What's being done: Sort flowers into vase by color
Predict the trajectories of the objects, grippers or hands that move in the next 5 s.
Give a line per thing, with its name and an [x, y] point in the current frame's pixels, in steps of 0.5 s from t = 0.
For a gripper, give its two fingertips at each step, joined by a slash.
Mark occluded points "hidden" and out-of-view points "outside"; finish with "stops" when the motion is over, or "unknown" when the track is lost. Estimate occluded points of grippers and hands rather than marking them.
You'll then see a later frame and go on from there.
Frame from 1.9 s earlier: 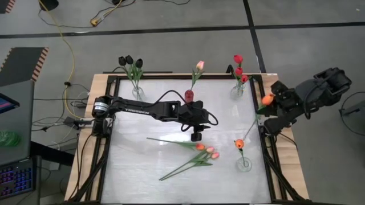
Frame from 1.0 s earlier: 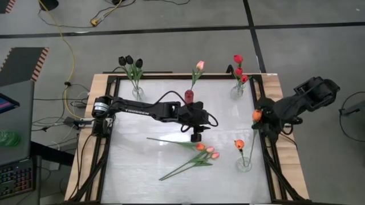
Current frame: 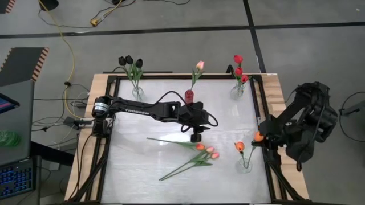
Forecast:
orange tulip: [254, 146] [254, 145] [254, 146] [255, 147] [255, 148] [255, 149] [248, 152] [244, 152] stops
robot's left gripper: [210, 124]/[210, 128] [210, 125]/[210, 129] [210, 125]/[210, 129] [210, 125]/[210, 129] [210, 125]/[210, 129] [210, 124]/[210, 128] [210, 124]/[210, 128] [205, 122]/[205, 126] [192, 131]/[192, 135] [187, 137]/[186, 140] [184, 137]/[183, 141]
robot's right gripper: [253, 143]/[253, 141] [253, 141]/[253, 139] [253, 143]/[253, 141] [256, 146]/[256, 144] [256, 146]/[255, 143] [255, 146]/[255, 143] [261, 155]/[260, 146] [259, 142]/[258, 134] [252, 115]/[253, 108] [242, 117]/[243, 112] [237, 116]/[240, 112]

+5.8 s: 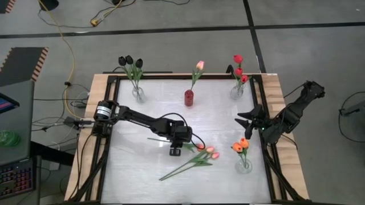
orange tulip: [182, 143] [182, 144] [182, 145] [185, 142] [198, 133] [212, 125] [222, 119] [223, 117] [223, 115] [223, 113] [223, 112]
robot's left gripper: [182, 140]/[182, 144] [183, 142]/[183, 145] [183, 144]/[182, 146] [183, 144]/[183, 144] [197, 135]/[197, 135] [216, 123]/[216, 123] [221, 123]/[221, 123] [221, 119]/[221, 119] [221, 117]/[221, 117] stops
robot's right gripper: [235, 119]/[238, 114] [235, 119]/[238, 114] [235, 119]/[238, 114] [235, 119]/[238, 114] [235, 119]/[238, 114] [235, 119]/[238, 114] [235, 117]/[238, 111] [234, 117]/[236, 110] [234, 120]/[235, 112] [233, 117]/[234, 109] [226, 115]/[227, 107]

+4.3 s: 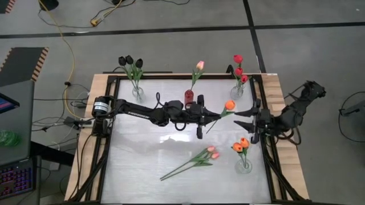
orange tulip: [223, 114] [223, 112] [223, 112] [223, 112] [224, 111] [234, 112] [247, 117] [250, 126] [251, 140] [254, 152] [253, 160]
robot's right gripper: [234, 121]/[235, 113] [230, 115]/[231, 108] [223, 113]/[224, 106] [223, 113]/[223, 108] [220, 112]/[220, 111] [231, 114]/[231, 112] [250, 112]/[250, 111] [251, 129]/[250, 128] [252, 142]/[251, 140] [255, 154]/[254, 152] [254, 160]/[253, 159]

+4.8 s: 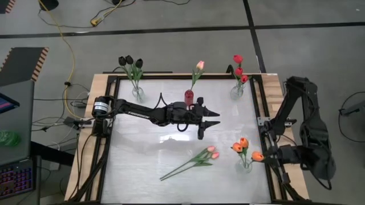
orange tulip: [254, 160] [253, 161] [252, 161] [251, 162] [251, 162] [247, 163] [244, 163] stops
robot's left gripper: [220, 116]/[220, 122] [220, 116]/[220, 122] [220, 116]/[220, 122] [219, 116]/[220, 122] [219, 116]/[220, 122] [219, 116]/[220, 122] [218, 117]/[218, 123] [211, 127]/[211, 133] [205, 132]/[205, 138] [201, 139]/[201, 144] [198, 146]/[199, 152]
robot's right gripper: [255, 159]/[254, 158] [253, 160]/[253, 158] [252, 160]/[252, 159] [252, 161]/[251, 158] [252, 162]/[252, 159] [253, 167]/[251, 158] [258, 164]/[255, 154] [255, 137]/[253, 127] [245, 113]/[245, 107] [242, 102]/[243, 101] [242, 99]/[243, 98]

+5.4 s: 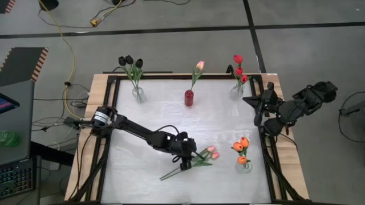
pink tulip: [193, 160] [193, 160] [193, 160] [196, 152] [198, 144] [197, 124] [193, 101] [189, 80] [188, 71] [191, 70] [193, 72]
robot's left gripper: [194, 151]/[194, 157] [195, 155]/[196, 161] [196, 157]/[197, 162] [197, 156]/[197, 157] [202, 146]/[202, 146] [207, 119]/[207, 119] [196, 100]/[196, 100] [190, 78]/[190, 78] [194, 71]/[194, 71] stops
robot's right gripper: [243, 99]/[243, 98] [243, 99]/[243, 98] [242, 100]/[243, 99] [242, 100]/[243, 99] [243, 101]/[244, 100] [244, 102]/[245, 100] [244, 102]/[245, 100] [244, 102]/[245, 100] [241, 105]/[242, 104] [235, 113]/[235, 112] [234, 115]/[234, 114]

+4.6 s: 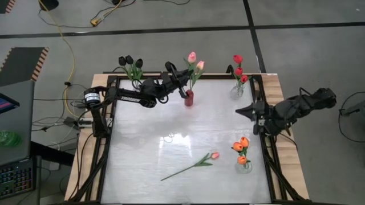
pink tulip: [191, 70] [194, 72] [195, 73] [195, 78] stops
pink tulip: [196, 165] [196, 165] [196, 165] [196, 165] [196, 165] [196, 165] [196, 165] [196, 165] [196, 165] [196, 162] [196, 157]
robot's left gripper: [193, 69]/[193, 69] [195, 72]/[195, 72] [196, 72]/[196, 72] [194, 72]/[197, 76] [191, 80]/[194, 86] [192, 99]/[193, 106] [198, 124]/[198, 131] [203, 132]/[203, 139] [209, 142]/[209, 149] [207, 154]/[208, 160] [204, 155]/[205, 161]
robot's right gripper: [235, 112]/[235, 111] [233, 115]/[233, 114] [231, 117]/[231, 116] [231, 118]/[231, 117] [231, 119]/[231, 118] [233, 118]/[233, 117] [231, 118]/[231, 117] [228, 120]/[228, 119] [227, 119]/[227, 118] stops

